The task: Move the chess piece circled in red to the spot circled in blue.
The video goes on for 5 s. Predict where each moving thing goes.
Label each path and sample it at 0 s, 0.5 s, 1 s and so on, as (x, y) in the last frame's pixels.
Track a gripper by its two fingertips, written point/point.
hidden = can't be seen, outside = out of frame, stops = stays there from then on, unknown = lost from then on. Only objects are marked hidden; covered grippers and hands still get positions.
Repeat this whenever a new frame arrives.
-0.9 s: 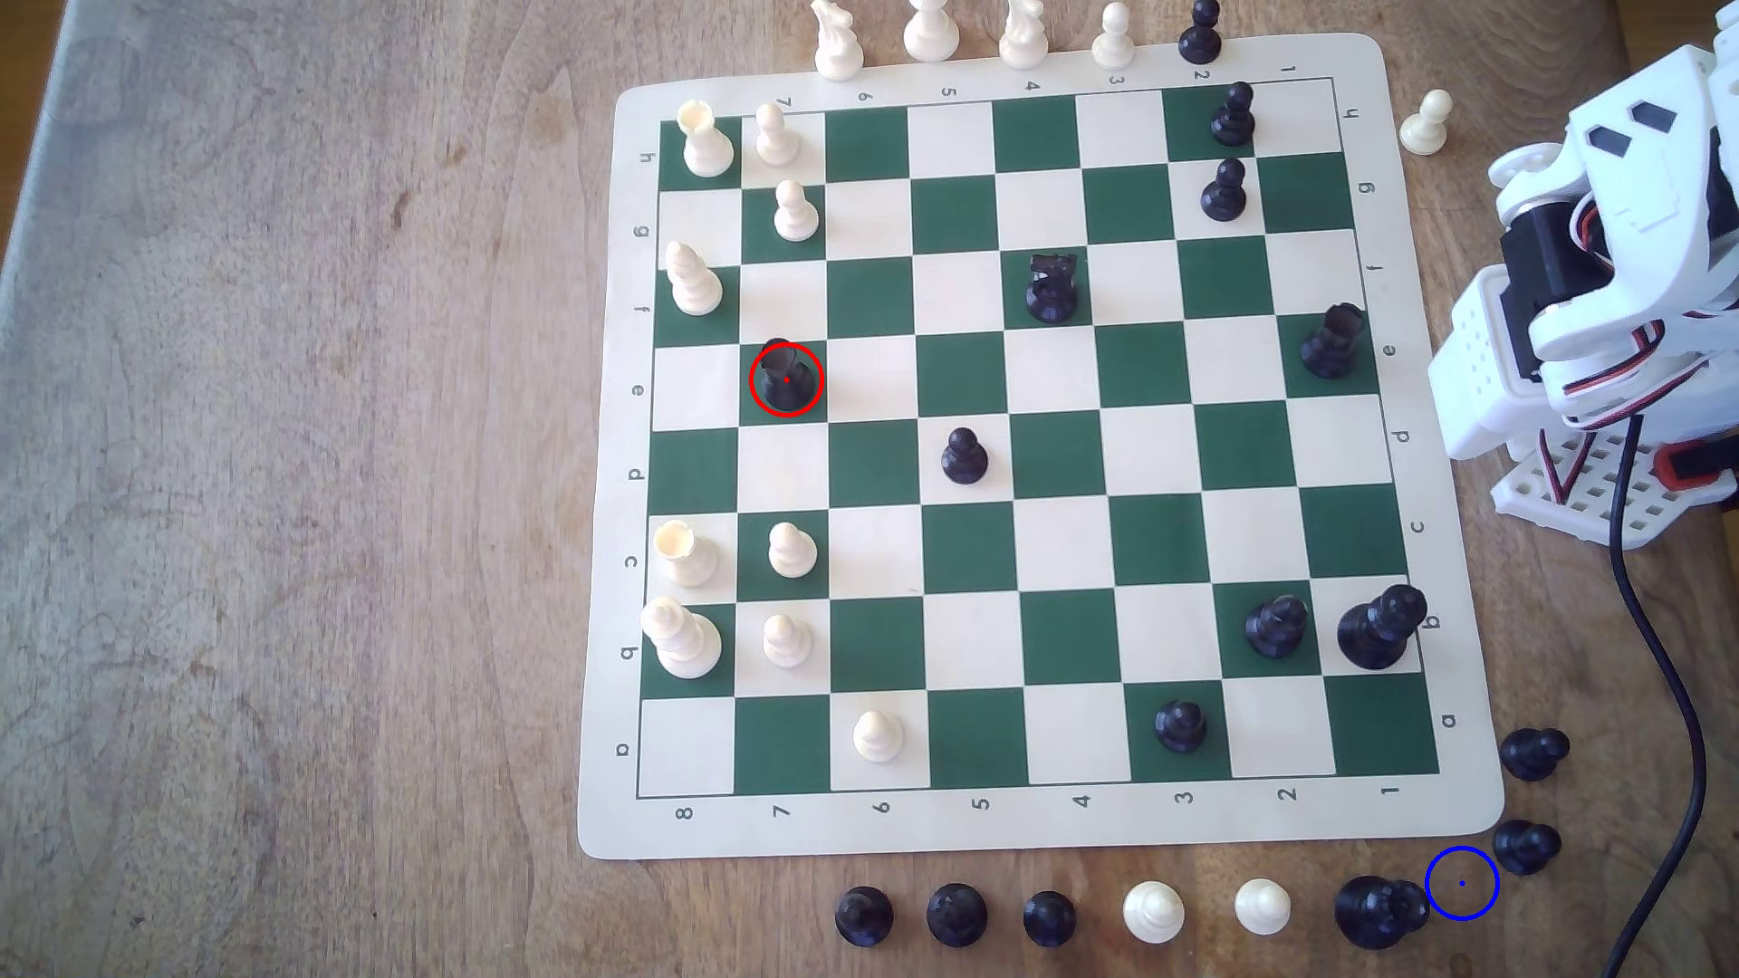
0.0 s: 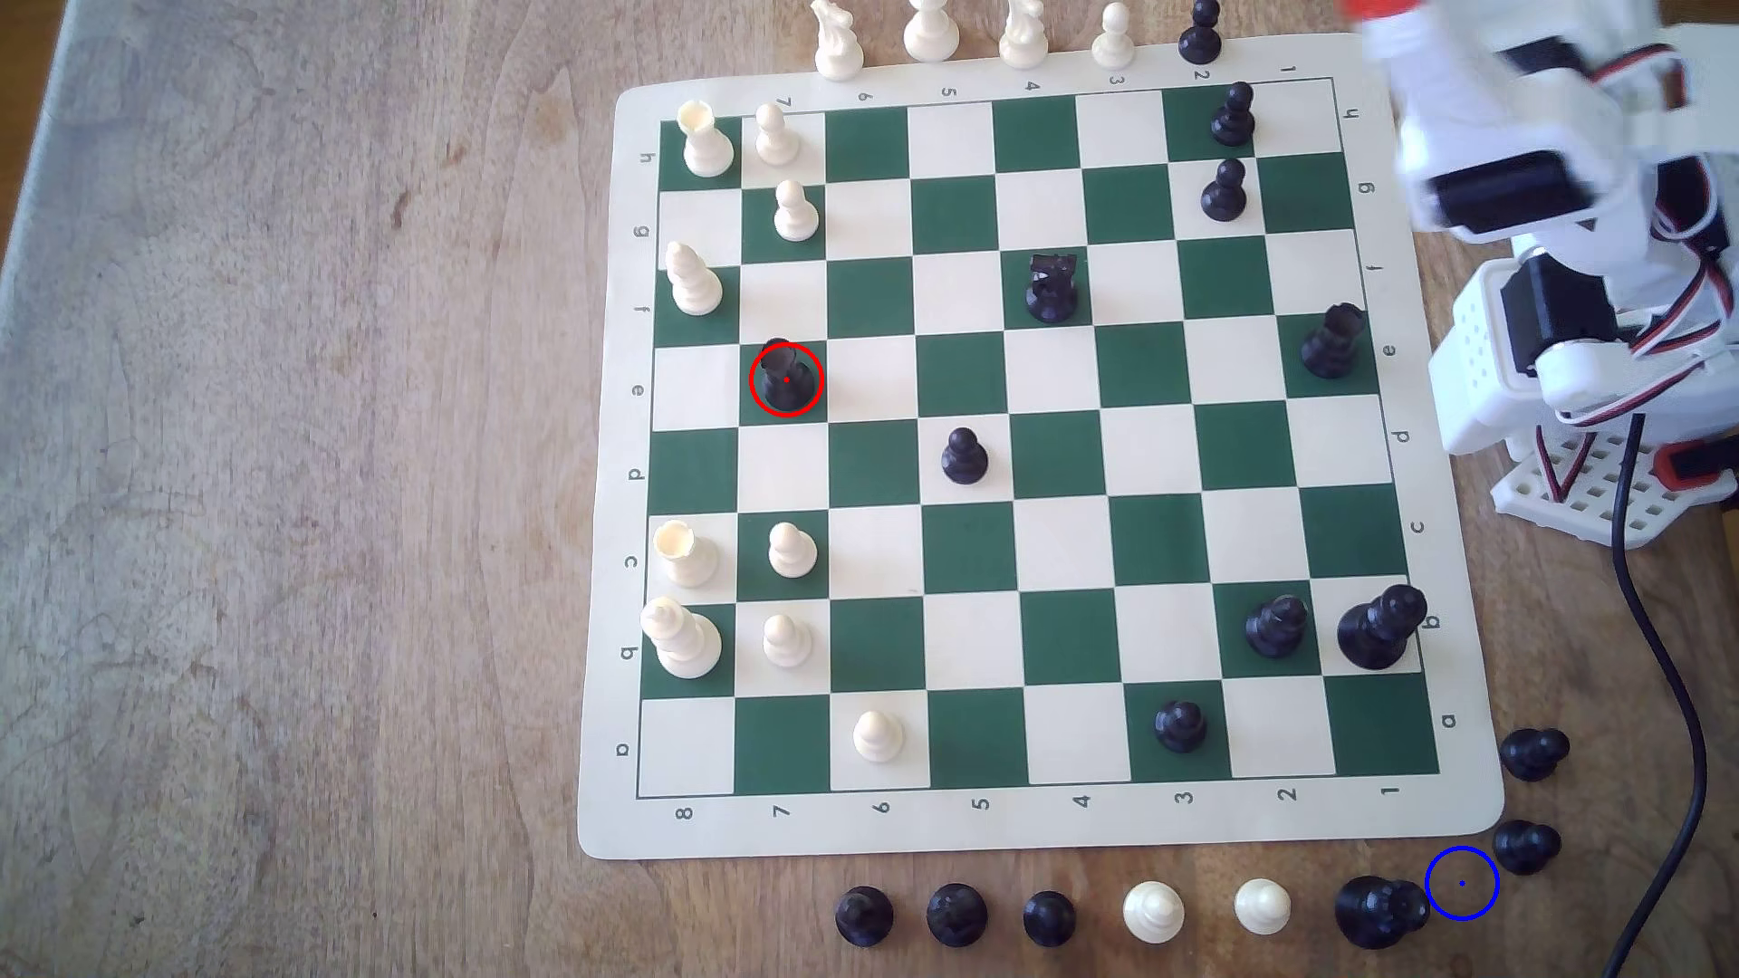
gripper: (1267, 14)/(1267, 12) (981, 237)/(979, 223) (880, 294)/(879, 277) (785, 316)/(789, 276) (764, 344)/(770, 296) (763, 345)/(770, 297) (763, 373)/(770, 328) (742, 369)/(748, 333) (742, 368)/(747, 335) (756, 376)/(761, 341) (755, 378)/(760, 348)

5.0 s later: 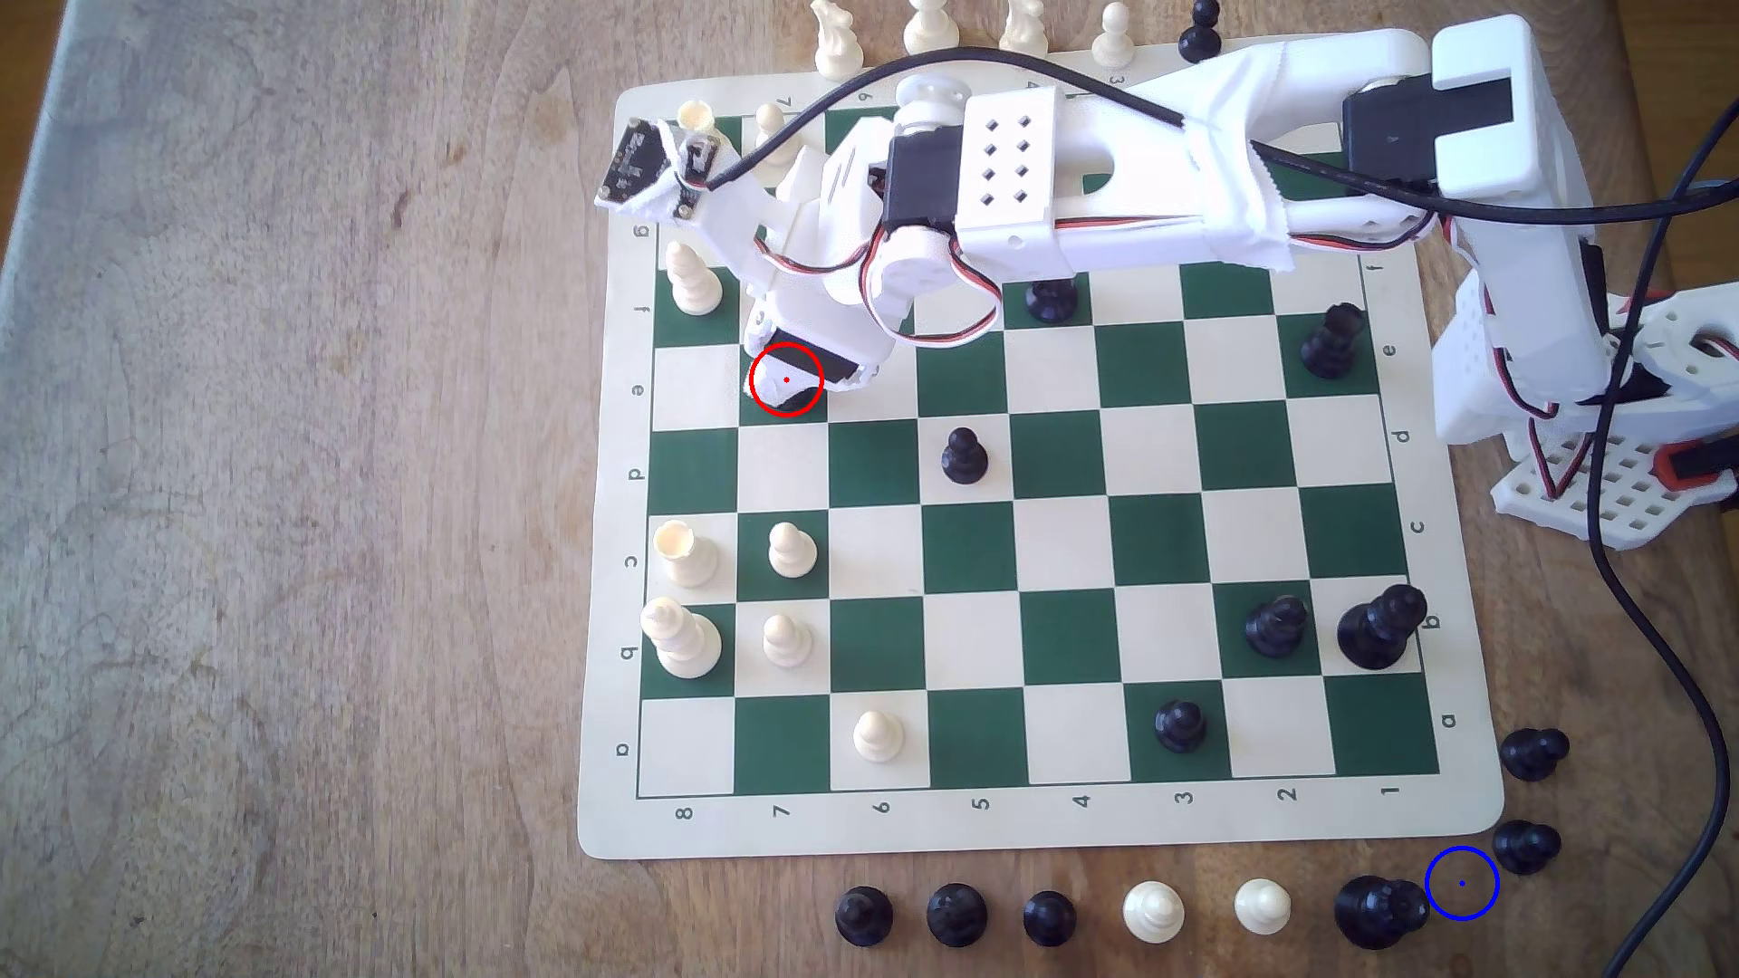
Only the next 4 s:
black chess rook: (785, 375) (785, 375) (831, 405) (1124, 541) (1316, 637) (1462, 731) (1491, 819) (1484, 863) (1474, 878)
gripper: (755, 378)/(760, 348) (755, 381)/(758, 360) (799, 408)/(800, 385) (1136, 551)/(1124, 526) (1351, 675)/(1329, 653) (1486, 753)/(1458, 736) (1522, 845)/(1494, 832) (1510, 902)/(1482, 891) (1494, 916)/(1468, 906)

